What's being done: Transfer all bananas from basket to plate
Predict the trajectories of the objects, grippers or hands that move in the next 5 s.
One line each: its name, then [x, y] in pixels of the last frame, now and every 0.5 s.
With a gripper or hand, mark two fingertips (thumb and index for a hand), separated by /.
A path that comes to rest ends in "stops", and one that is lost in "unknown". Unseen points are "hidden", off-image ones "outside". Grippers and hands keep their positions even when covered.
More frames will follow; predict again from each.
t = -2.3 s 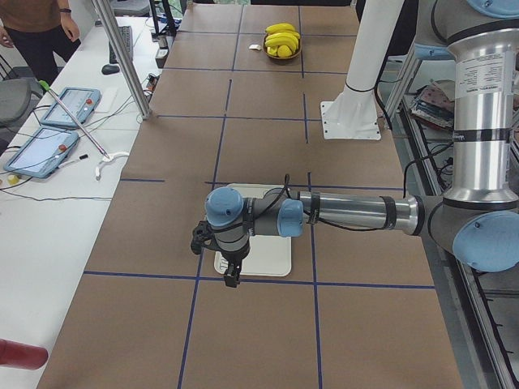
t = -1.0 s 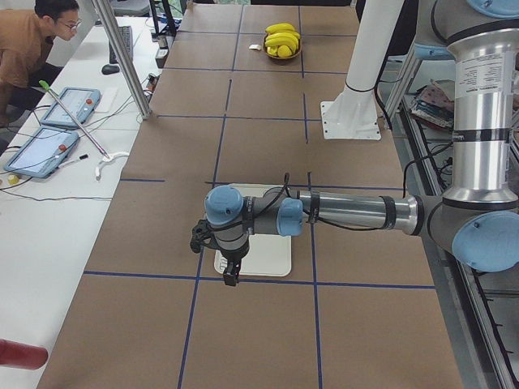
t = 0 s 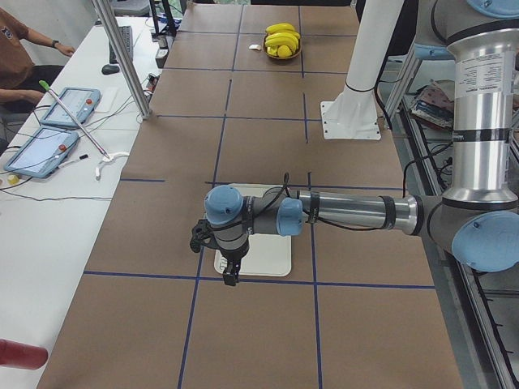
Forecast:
hand on the left: [42, 94]/[45, 99] [74, 58]/[81, 62] [94, 58]/[100, 62] [111, 63]/[117, 67] stops
hand on the right: [70, 56]/[76, 55] [73, 45]/[80, 45] [87, 44]/[93, 43] [103, 45]/[109, 42] stops
robot's left gripper: [236, 280]/[244, 253] [234, 277]/[242, 249] [230, 266]/[240, 239] [229, 248]/[240, 222] [232, 250]/[242, 224] [232, 249]/[242, 223] [233, 248]/[243, 221] [233, 248]/[243, 221] [233, 248]/[243, 222] [237, 247]/[246, 221] [238, 246]/[247, 219]
robot's right gripper: outside outside outside outside outside outside [275, 0]/outside [274, 8]/[274, 1] [273, 10]/[274, 4] [278, 15]/[278, 7] [281, 24]/[280, 15]

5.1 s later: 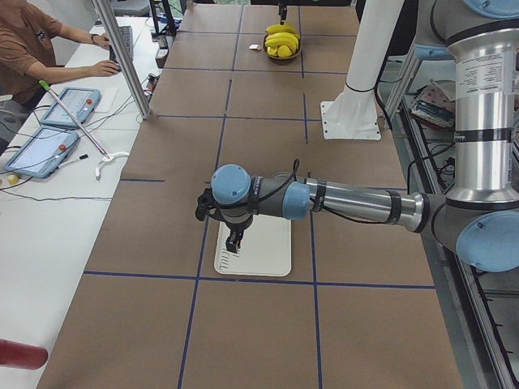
yellow banana: [281, 28] [281, 28] [281, 28] [281, 28] [279, 26] [278, 19] [276, 12] [270, 28] [265, 43] [272, 54] [279, 64]
robot's left gripper: [238, 246]/[247, 219] [237, 246]/[247, 219] [238, 246]/[247, 219] [238, 247]/[247, 220] [238, 247]/[247, 220] [237, 246]/[247, 220] [237, 244]/[246, 217] [231, 228]/[239, 202] [222, 189]/[227, 165] [227, 147]/[229, 125] [238, 113]/[236, 91]
robot's right gripper: [282, 25]/[280, 16] [284, 28]/[282, 19] [287, 31]/[284, 22] [287, 31]/[285, 26] [285, 29]/[284, 25] [284, 22]/[284, 18] [280, 13]/[280, 10] [267, 18]/[266, 16] [274, 47]/[274, 44] [282, 69]/[282, 66] [288, 74]/[287, 73]

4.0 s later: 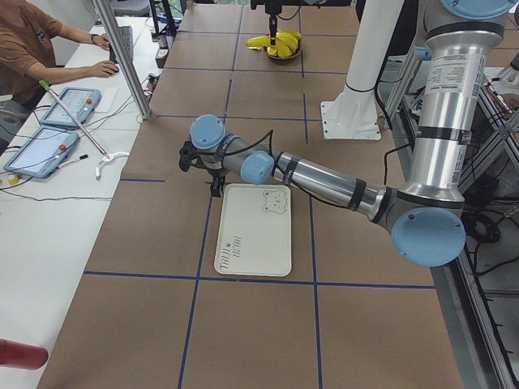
yellow banana: [264, 42] [271, 53] [278, 63] [284, 72] [286, 73] [289, 73] [289, 73] [289, 73] [290, 73] [288, 76] [277, 87]
robot's left gripper: [221, 193]/[227, 168] [226, 150]/[229, 127] [236, 116]/[235, 94] [259, 86]/[254, 65] [277, 75]/[273, 54] [280, 76]/[277, 56] [280, 76]/[276, 58] [279, 75]/[276, 58] [279, 73]/[277, 63] [280, 72]/[278, 64] [275, 76]/[273, 67]
robot's right gripper: [273, 45]/[273, 42] [282, 67]/[282, 65] [288, 74]/[287, 73] [291, 74]/[290, 74] [292, 74]/[291, 74] [293, 73]/[292, 72] [293, 71]/[292, 71] [293, 71]/[292, 71] [293, 72]/[292, 71] [295, 69]/[293, 69] [298, 61]/[295, 62]

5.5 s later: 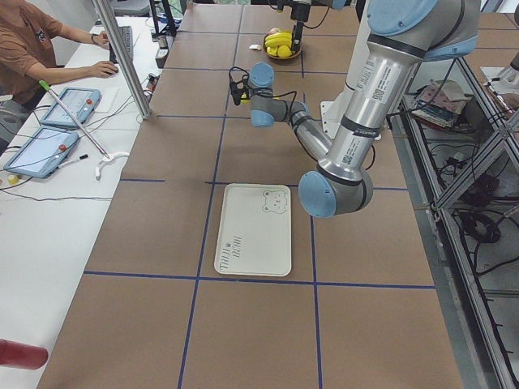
yellow banana: [264, 100] [259, 149] [255, 198] [258, 220] [255, 230] [250, 239] stops
hand on the right: [105, 44]/[110, 41] [106, 50]/[112, 47] [108, 57]/[114, 54] [108, 58]/[114, 56] [106, 54]/[113, 51] [105, 49]/[111, 46] [105, 49]/[111, 45] [104, 49]/[111, 45] [103, 46]/[110, 42] stops
robot's left gripper: [254, 103]/[252, 95] [242, 152]/[240, 143] [244, 202]/[243, 193] [247, 229]/[246, 221] [245, 243]/[244, 234] [243, 242]/[242, 224] [240, 213]/[239, 190] [233, 192]/[233, 168] [232, 188]/[232, 165] stops
robot's right gripper: [295, 52]/[293, 52] [281, 51]/[281, 48] [277, 53]/[278, 50] [276, 53]/[277, 50] [276, 53]/[277, 50] [275, 51]/[276, 48] [277, 42]/[277, 36] [280, 29]/[278, 22] [280, 32]/[280, 24] [283, 37]/[282, 29] [285, 40]/[283, 34]

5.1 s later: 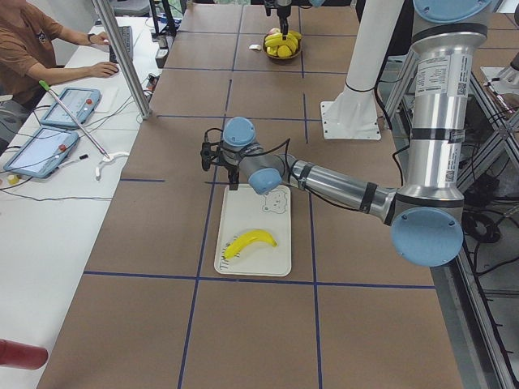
yellow banana: [282, 43] [282, 43] [282, 43] [282, 43] [283, 43] [283, 42] [282, 41] [280, 36] [279, 42] [279, 54] [278, 66]
hand on the right: [103, 44]/[109, 41] [103, 44]/[109, 41] [103, 44]/[109, 41] [104, 46]/[110, 42] [105, 49]/[112, 47] [107, 53]/[113, 51] [107, 55]/[114, 52] [104, 53]/[112, 48] stops
robot's left gripper: [232, 186]/[232, 163] [232, 186]/[232, 163] [232, 186]/[232, 163] [232, 186]/[232, 163] [232, 186]/[232, 163] [232, 186]/[232, 163] [232, 186]/[232, 163] [232, 183]/[232, 160] [233, 148]/[232, 126] [241, 112]/[238, 91] [254, 90]/[249, 69]
robot's right gripper: [285, 40]/[283, 34] [285, 42]/[283, 36] [285, 44]/[283, 38] [285, 44]/[283, 39] [285, 45]/[283, 39] [285, 45]/[284, 40] [286, 42]/[285, 39] [285, 33]/[284, 31] [274, 40]/[273, 39] [276, 57]/[275, 56] [279, 68]/[279, 67]

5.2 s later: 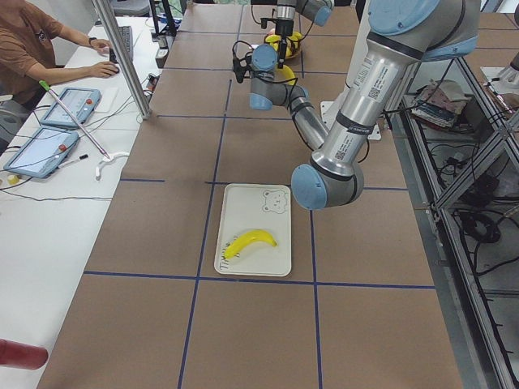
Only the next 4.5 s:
yellow banana: [277, 71] [280, 72] [282, 72] [284, 72] [282, 82] [276, 112] [269, 143] [270, 178] [266, 199] [258, 211]
hand on the left: [111, 64]/[119, 68] [111, 64]/[119, 68] [111, 63]/[119, 67] [111, 63]/[119, 67] [110, 63]/[117, 66] [107, 64]/[113, 63] [104, 66]/[109, 61] [103, 65]/[107, 58] [99, 58]/[104, 55] [94, 49]/[101, 54]
hand on the right: [103, 53]/[111, 46] [103, 53]/[111, 46] [103, 52]/[111, 46] [102, 49]/[110, 44] [101, 44]/[109, 40] [99, 35]/[107, 32] [98, 26]/[104, 24] [97, 23]/[104, 21] [97, 32]/[105, 31] [99, 47]/[106, 45]
robot's left gripper: [260, 84]/[256, 62] [269, 77]/[266, 57] [274, 76]/[270, 58] [274, 72]/[273, 64] [273, 73]/[272, 65] [260, 98]/[258, 91] [258, 149]/[257, 142] [261, 190]/[259, 184] [256, 211]/[254, 204] [249, 215]/[246, 209]
robot's right gripper: [281, 70]/[280, 69] [283, 71]/[282, 70] [284, 71]/[283, 71] [285, 70]/[284, 70] [287, 63]/[285, 64] [285, 57]/[284, 57] [280, 57]/[280, 56] stops

